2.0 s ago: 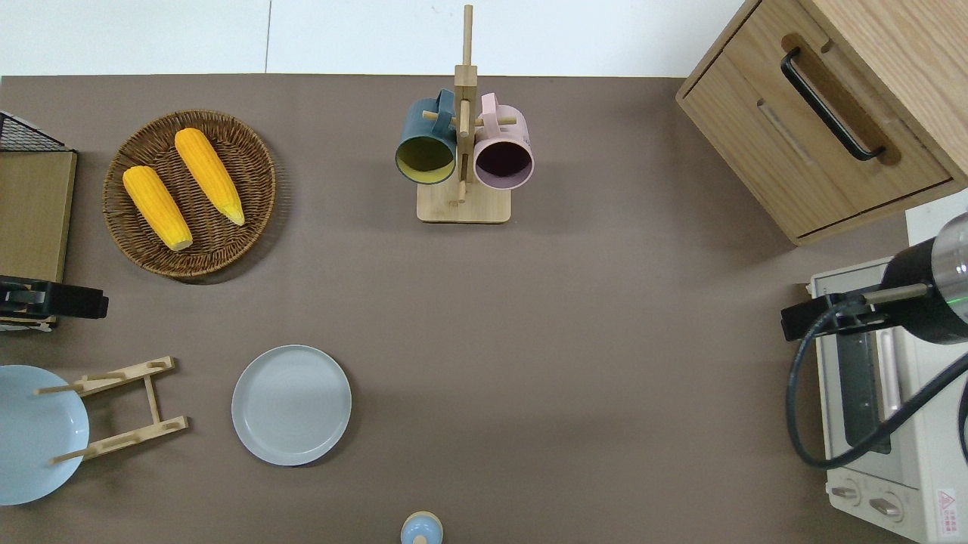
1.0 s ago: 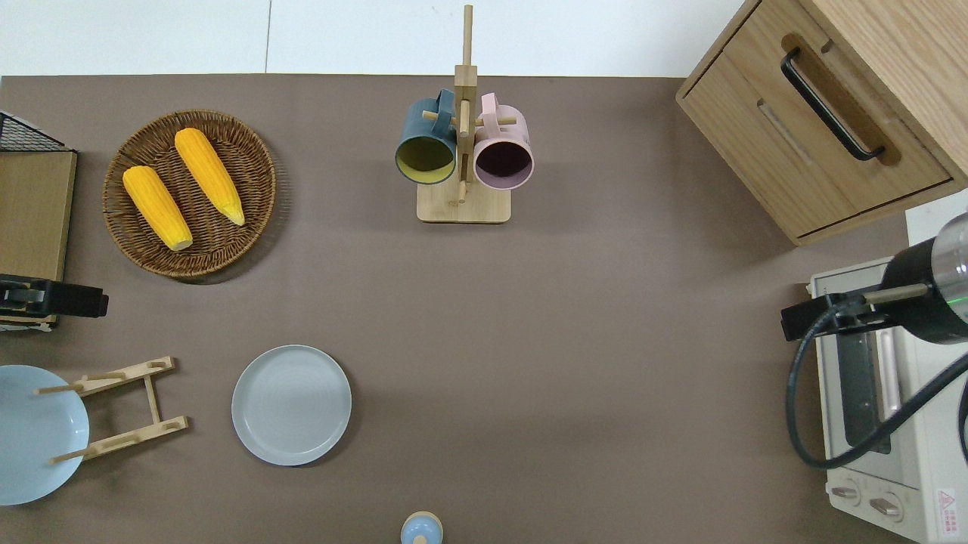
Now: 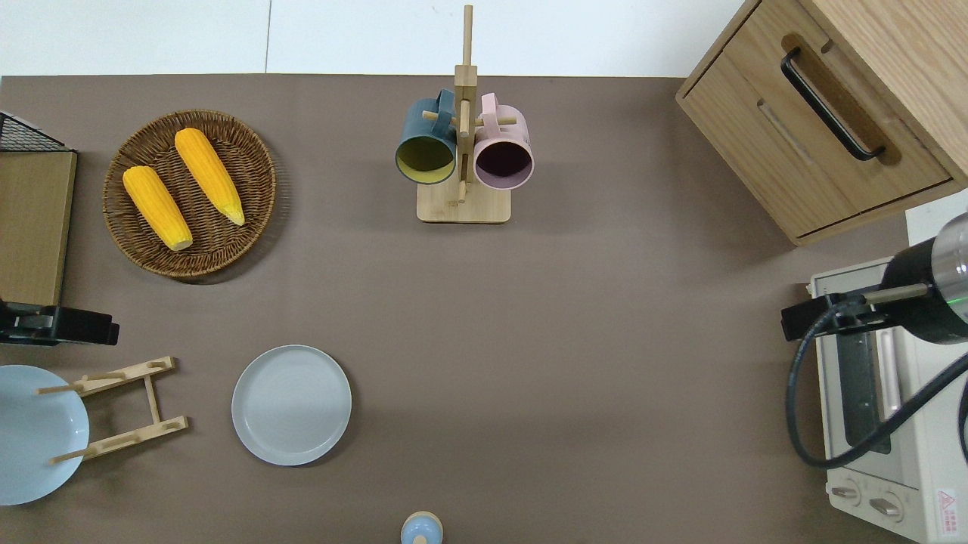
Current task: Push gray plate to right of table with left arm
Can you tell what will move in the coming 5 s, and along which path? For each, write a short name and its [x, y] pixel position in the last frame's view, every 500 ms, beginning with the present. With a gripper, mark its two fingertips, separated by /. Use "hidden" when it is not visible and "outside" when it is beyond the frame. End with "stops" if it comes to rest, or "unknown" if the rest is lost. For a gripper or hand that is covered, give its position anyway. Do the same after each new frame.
gray plate: [292, 405] [292, 405] [292, 405] [292, 405] [292, 405] [292, 405] [292, 405] [287, 416] [287, 416] [327, 404] [369, 397]
robot's left gripper: [120, 346]/[37, 345] [163, 372]/[87, 374] [193, 397]/[125, 402] [220, 412]/[159, 415] [233, 419]/[175, 423] [248, 418]/[193, 421] [253, 417]/[202, 420] [235, 416]/[233, 416] [236, 415]/[235, 415] [278, 408]/[277, 408] [318, 401]/[317, 401]

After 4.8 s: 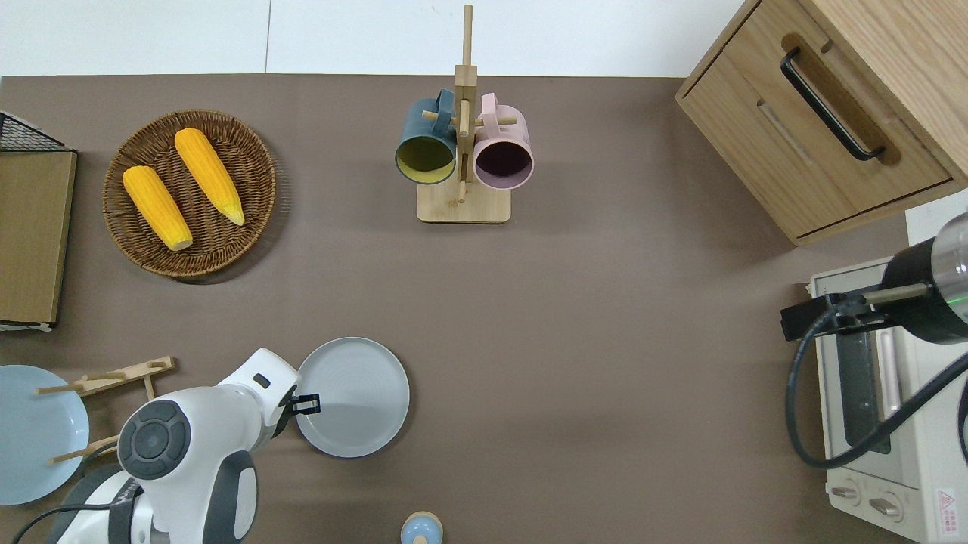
gray plate: [351, 397] [395, 396] [439, 394] [483, 391] [524, 381] [560, 376] [586, 368] stops
robot's left gripper: [302, 403]/[301, 404] [352, 401]/[352, 401] [401, 404]/[400, 404] [434, 406]/[433, 407] [474, 400]/[473, 400] [507, 400]/[507, 400] [536, 390]/[536, 390] [539, 387]/[536, 388] [559, 372]/[510, 395] [542, 366]/[492, 387] [509, 360]/[455, 380]

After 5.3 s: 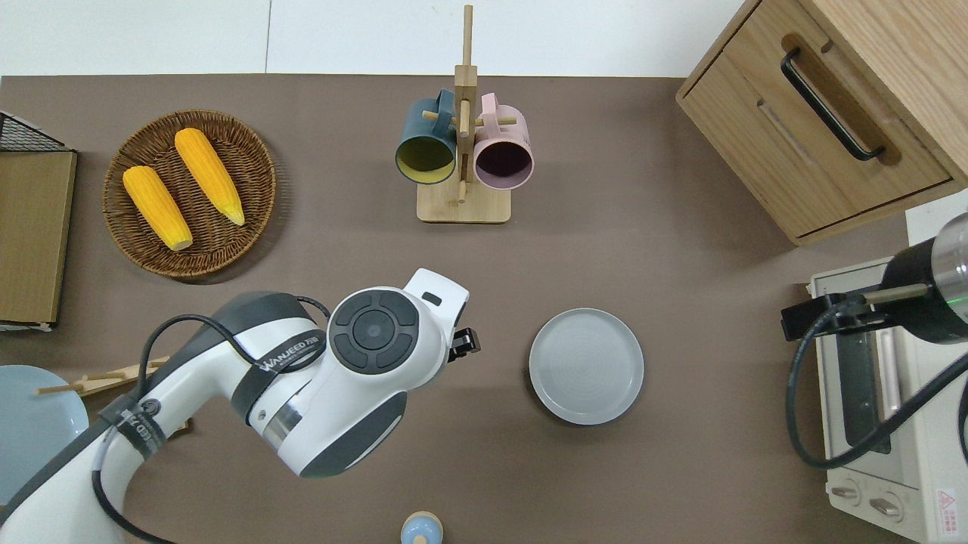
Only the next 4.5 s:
robot's left gripper: [462, 352]/[404, 371] [454, 353]/[395, 371] [440, 327]/[380, 348] [394, 306]/[332, 330] [337, 285]/[272, 306] [241, 266]/[168, 283] [106, 290]/[26, 300] [36, 306]/outside [65, 288]/outside [75, 286]/outside

